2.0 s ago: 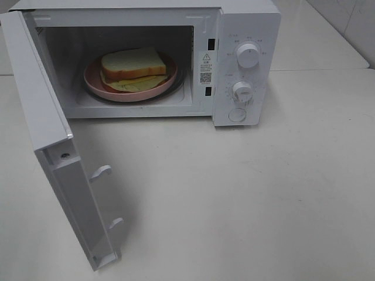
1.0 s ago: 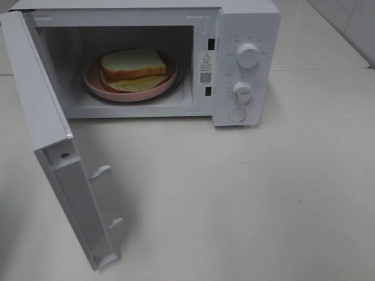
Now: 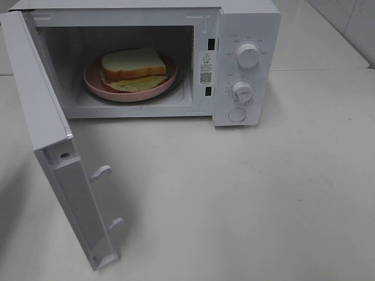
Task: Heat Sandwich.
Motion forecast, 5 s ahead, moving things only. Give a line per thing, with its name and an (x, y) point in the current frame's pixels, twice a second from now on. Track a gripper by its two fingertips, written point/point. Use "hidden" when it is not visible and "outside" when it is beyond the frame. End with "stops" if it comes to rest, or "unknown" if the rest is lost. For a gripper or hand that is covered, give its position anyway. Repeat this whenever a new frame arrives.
white microwave door: (53, 132) (53, 132) (76, 117) (115, 91) (119, 74) (118, 71) stops
left gripper: outside outside (33, 83)/(36, 87) (71, 70)/(74, 74) (112, 57)/(116, 59) (149, 47)/(153, 49) (171, 50)/(176, 52) (166, 54)/(171, 56) (161, 58)/(166, 60) (165, 75)/(169, 77) (164, 119)/(167, 123)

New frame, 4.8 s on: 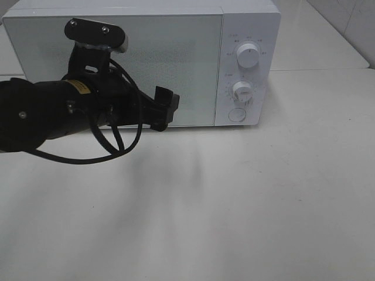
left gripper: (174, 97)/(178, 100) (148, 153)/(151, 157) (94, 184)/(96, 189) outside outside outside outside outside outside outside outside

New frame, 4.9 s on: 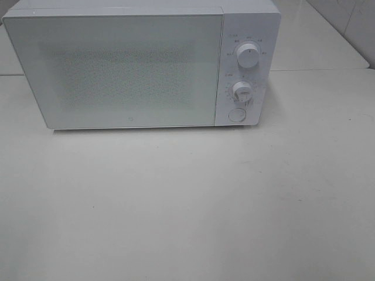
right gripper: outside outside outside outside outside (330, 84)/(332, 77) (276, 88)/(279, 82) (258, 94)/(265, 91) (251, 98)/(269, 96) (243, 97)/(269, 97) (236, 93)/(266, 93)

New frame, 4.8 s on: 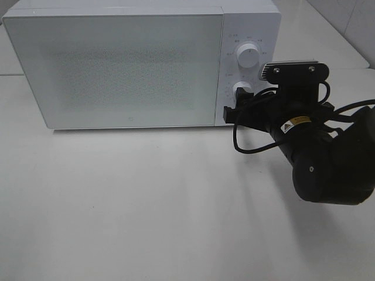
right gripper: (238, 93)/(267, 93) (231, 93)/(264, 93) (224, 93)/(262, 93) (224, 92)/(259, 92) (230, 92)/(254, 92) (232, 91)/(252, 93) (234, 88)/(250, 96) (238, 84)/(246, 100) (243, 82)/(242, 101) stops

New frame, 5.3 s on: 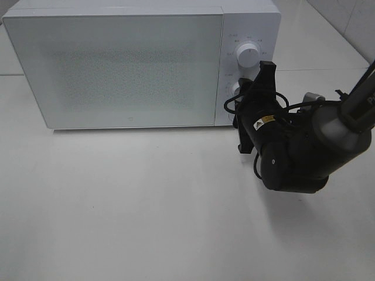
right gripper: (244, 82)/(240, 101) (245, 76)/(234, 117) (248, 85)/(240, 126) (251, 96)/(252, 136) (237, 127)/(258, 151) (241, 158)/(244, 151) (282, 200)/(285, 193) outside outside outside outside

